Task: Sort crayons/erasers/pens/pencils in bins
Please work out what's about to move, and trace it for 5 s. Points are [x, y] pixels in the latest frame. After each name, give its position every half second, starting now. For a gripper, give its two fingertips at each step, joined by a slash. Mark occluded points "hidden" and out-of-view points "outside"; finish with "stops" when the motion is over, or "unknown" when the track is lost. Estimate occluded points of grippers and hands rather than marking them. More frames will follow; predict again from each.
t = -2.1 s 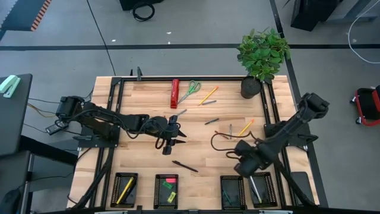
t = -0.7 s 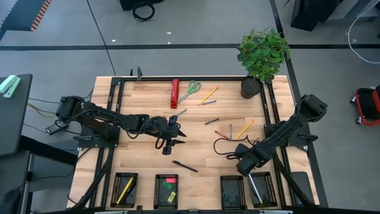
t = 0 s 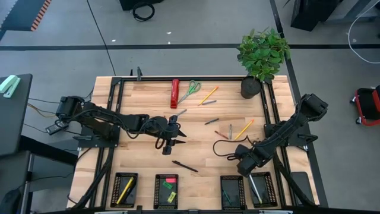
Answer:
robot's right gripper: [245, 162]/[246, 160] [242, 160]/[243, 160] [222, 152]/[223, 151] [220, 165]/[221, 164] [230, 180]/[231, 180] [231, 184]/[232, 183] [231, 185]/[232, 184] [230, 194]/[231, 193] [229, 191]/[230, 190] stops

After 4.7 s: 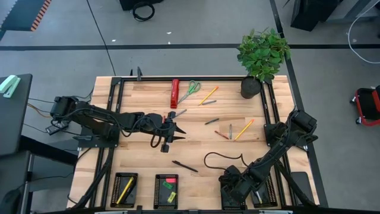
pinkish red crayon: [221, 135] [221, 135] [221, 135] [221, 135] hidden hidden hidden hidden [217, 147] hidden hidden
robot's left gripper: [186, 133]/[185, 138] [186, 133]/[185, 138] [185, 134]/[185, 138] [185, 134]/[185, 138] [187, 124]/[187, 129] [188, 123]/[187, 127] [191, 109]/[191, 113] stops
robot's right gripper: [229, 191]/[231, 190] [231, 188]/[235, 185] [243, 151]/[247, 148] [227, 139]/[229, 136] [224, 138]/[226, 134] [222, 139]/[224, 135] [223, 139]/[224, 137] [221, 140]/[222, 139] [220, 153]/[221, 152] [231, 187]/[233, 187] [231, 192]/[232, 192]

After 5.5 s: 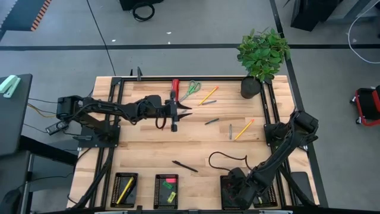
robot's left gripper: [192, 109]/[192, 113] [193, 109]/[193, 114] [193, 114]/[193, 118] [190, 111]/[190, 115] [190, 109]/[190, 112] [189, 109]/[189, 112] [189, 109]/[189, 112] [188, 110]/[188, 113] [187, 111]/[187, 114] [186, 114]/[186, 117] [186, 117]/[186, 120]
robot's right gripper: [231, 194]/[235, 192] [229, 176]/[234, 174] [223, 139]/[228, 135] [220, 127]/[224, 122] [212, 124]/[213, 118] [213, 125]/[213, 119] [213, 123]/[213, 122] [212, 127]/[212, 127] [211, 130]/[212, 127] [215, 131]/[216, 129] [214, 132]/[215, 130]

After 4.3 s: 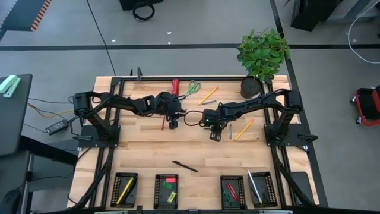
black crayon: hidden hidden hidden hidden hidden [192, 144] hidden hidden hidden [229, 197] [229, 197]
robot's left gripper: [186, 113]/[186, 115] [186, 116]/[186, 119] [186, 117]/[186, 120] [186, 117]/[186, 120] [184, 119]/[184, 121] [177, 113]/[177, 115] [176, 108]/[176, 111] [183, 101]/[183, 103] [184, 99]/[184, 101] [181, 103]/[182, 105] [177, 107]/[177, 109]
robot's right gripper: [214, 131]/[215, 127] [214, 131]/[215, 130] [214, 132]/[215, 130] [209, 130]/[210, 129] [205, 134]/[205, 133] [197, 148]/[197, 147] [213, 180]/[214, 179] [231, 193]/[232, 193] [228, 189]/[232, 187] [222, 165]/[227, 164] [229, 138]/[234, 136]

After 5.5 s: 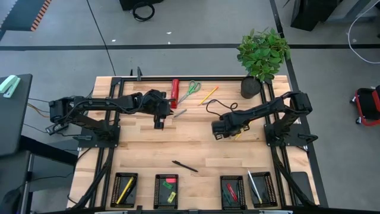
gray crayon: [230, 131] [230, 131] [228, 131] hidden hidden hidden hidden hidden [229, 192] stops
robot's right gripper: [227, 134]/[231, 132] [227, 134]/[228, 133] [222, 135]/[223, 134] [222, 165]/[222, 164] [234, 188]/[235, 188] [231, 196]/[233, 196] [229, 194]/[233, 193] [222, 186]/[226, 185] [210, 134]/[214, 132] [212, 125]/[215, 121] [218, 100]/[221, 97]

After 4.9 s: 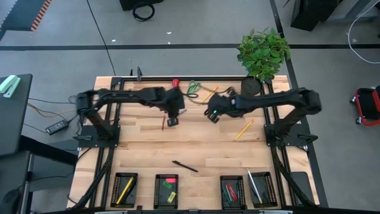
robot's left gripper: [179, 112]/[179, 114] [180, 112]/[181, 115] [182, 112]/[183, 114] [183, 114]/[184, 116] [183, 114]/[184, 115] [181, 112]/[183, 115] [180, 111]/[182, 114] [181, 113]/[183, 115] [185, 116]/[185, 117] [191, 124]/[191, 124] [192, 129]/[192, 130]
robot's right gripper: [215, 105]/[218, 102] [227, 90]/[231, 87] [232, 92]/[235, 89] stops

